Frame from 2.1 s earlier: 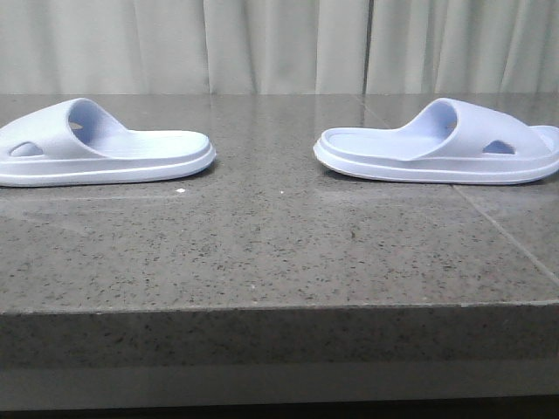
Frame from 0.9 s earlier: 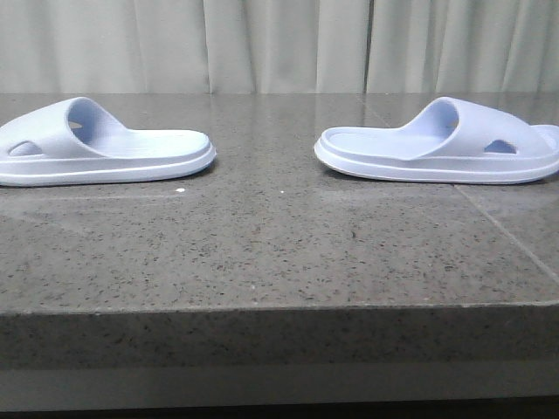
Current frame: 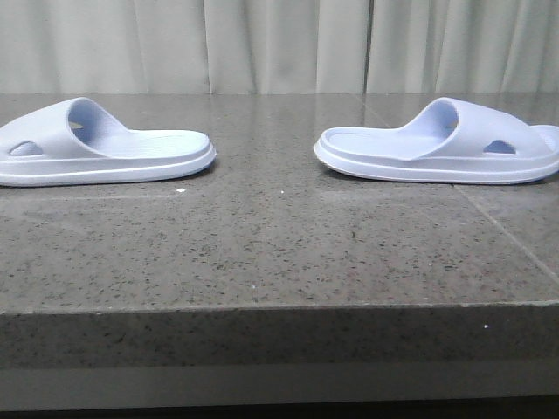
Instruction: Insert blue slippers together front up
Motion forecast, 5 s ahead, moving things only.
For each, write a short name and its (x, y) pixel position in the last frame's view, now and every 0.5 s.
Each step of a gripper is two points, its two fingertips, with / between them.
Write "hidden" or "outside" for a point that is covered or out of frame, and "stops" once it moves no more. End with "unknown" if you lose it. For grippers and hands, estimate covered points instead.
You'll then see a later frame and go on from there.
pale blue slipper: (96, 150) (96, 150) (96, 150) (96, 150) (96, 150) (100, 147) (108, 141) (117, 134) (125, 130) (131, 128) (130, 129)
robot's left gripper: outside outside outside outside outside outside/(11, 141) (0, 163)/(17, 152) (17, 127)/(22, 123) (21, 84)/(25, 78) stops

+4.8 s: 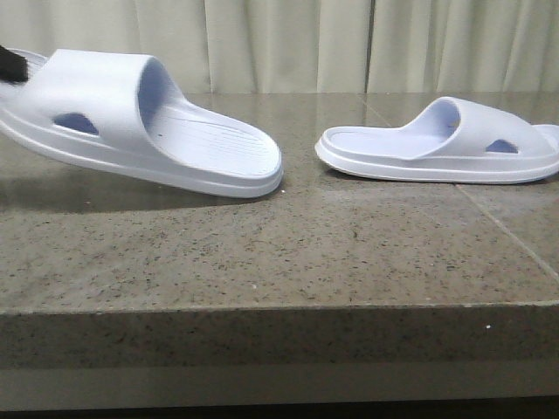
pale blue slipper: (130, 128) (130, 131) (130, 131) (188, 149) (245, 167) (255, 170) (238, 170) (231, 170) (238, 171) (252, 173) (264, 169)
pale blue slipper: (444, 148) (444, 148) (438, 148) (457, 120) (476, 93) (399, 112) (314, 133) (295, 137) (306, 136) (326, 136) (337, 133)
robot's left gripper: (18, 84)/(22, 78) (18, 86)/(22, 80) (18, 86)/(22, 80) (103, 97)/(107, 92) (151, 159)/(155, 154) (149, 159)/(154, 155) (142, 164)/(146, 160) (136, 167)/(140, 162) (137, 167)/(141, 162) (149, 163)/(153, 158) (160, 157)/(165, 152)
robot's right gripper: outside (551, 138)/outside (510, 159)/(518, 166) outside outside (491, 81)/(498, 90) (385, 113)/(393, 121) (368, 130)/(376, 137) (366, 130)/(394, 151) (480, 59)/(525, 101) (536, 26)/outside

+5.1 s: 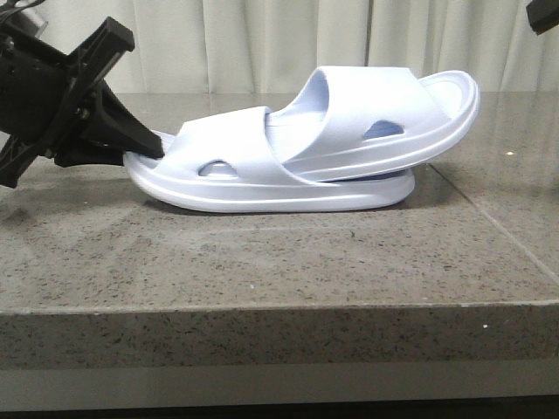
robot's left gripper: (159, 158)/(163, 154) (126, 168)/(157, 140) outside outside outside outside outside outside outside outside outside
robot's right gripper: (537, 26)/outside (531, 23)/outside outside outside outside outside outside stops

